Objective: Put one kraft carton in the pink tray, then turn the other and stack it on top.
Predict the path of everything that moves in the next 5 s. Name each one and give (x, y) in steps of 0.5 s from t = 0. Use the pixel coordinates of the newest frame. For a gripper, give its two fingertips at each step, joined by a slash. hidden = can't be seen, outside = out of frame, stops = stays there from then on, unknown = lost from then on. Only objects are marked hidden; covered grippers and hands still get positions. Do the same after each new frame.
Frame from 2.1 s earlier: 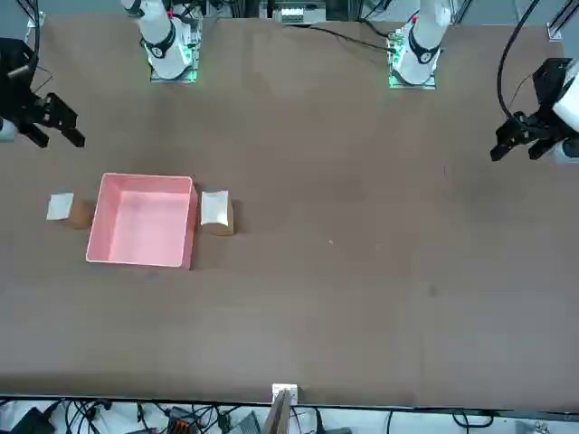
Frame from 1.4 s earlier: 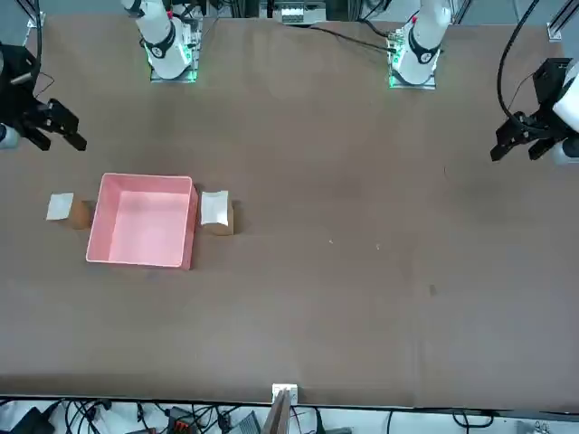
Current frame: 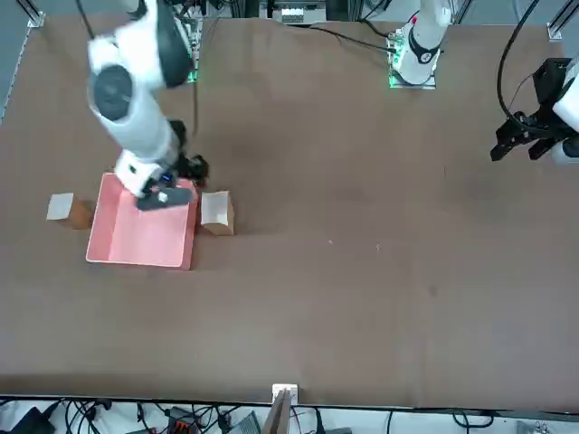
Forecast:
larger kraft carton with white top: (217, 212) (217, 212) (217, 212) (217, 212) hidden hidden (194, 210) (142, 194) (115, 194) (112, 205) (124, 209)
left gripper: (174, 184)/(203, 183) (199, 204)/(227, 200) (208, 209)/(240, 206) (209, 212)/(238, 209) (210, 213)/(235, 210) (201, 210)/(226, 205) (184, 204)/(208, 196) (128, 191)/(150, 175) (96, 201)/(117, 176) (95, 206)/(117, 184) (107, 204)/(126, 190)

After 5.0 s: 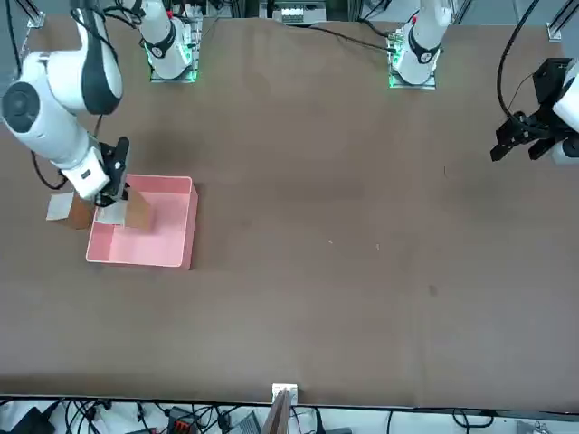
larger kraft carton with white top: (124, 209) (133, 217) (138, 222) (140, 221) stops
left gripper: (107, 204)/(126, 190) (116, 210)/(134, 200) (120, 215)/(138, 207) (120, 215)/(135, 197) (120, 215)/(133, 186) (110, 210)/(123, 175) (73, 195)/(94, 166) (50, 188)/(75, 169) (57, 196)/(69, 180) (65, 203)/(63, 192) (72, 211)/(67, 200)

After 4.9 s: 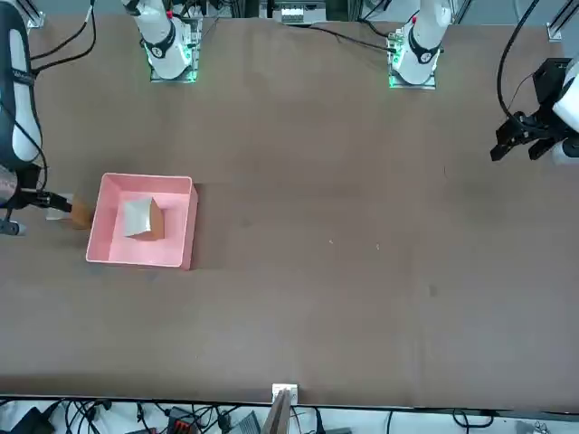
smaller kraft carton with white top: (69, 211) (69, 211) (68, 211) (68, 211) (67, 212) (56, 207) (44, 193) (56, 190) (83, 195) (109, 197) (120, 203)
left gripper: (71, 210)/(65, 199) (78, 212)/(73, 202) (81, 212)/(76, 202) (80, 210)/(74, 200) (78, 209)/(72, 199) (66, 199)/(61, 187) (53, 181)/(46, 170) (55, 178)/(59, 168) (71, 188)/(87, 174) (89, 198)/(108, 177) (100, 202)/(117, 186)

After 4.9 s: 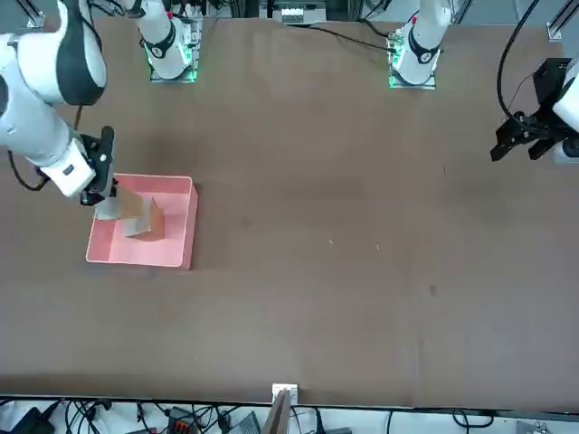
smaller kraft carton with white top: (119, 203) (125, 206) (127, 209) (128, 209) (135, 215) (140, 216) stops
left gripper: (98, 202)/(116, 184) (105, 203)/(121, 192) (107, 205)/(123, 195) (109, 206)/(124, 196) (116, 208)/(124, 188) (101, 207)/(114, 175) (80, 199)/(102, 167) (55, 186)/(87, 165) (38, 172)/(77, 165) (48, 163)/(85, 166) (54, 157)/(90, 164)

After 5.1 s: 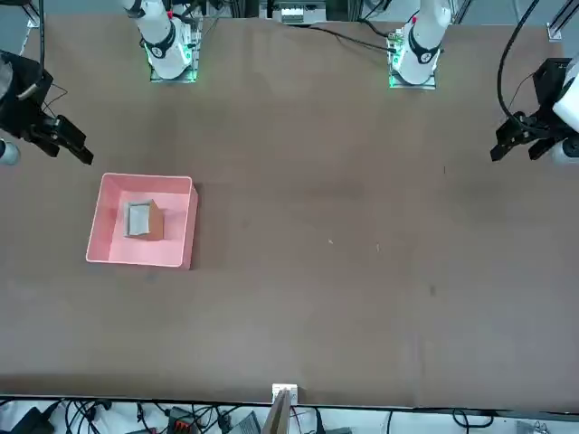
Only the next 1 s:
left gripper: (55, 156)/(90, 163) (58, 156)/(94, 158) (59, 149)/(95, 148)

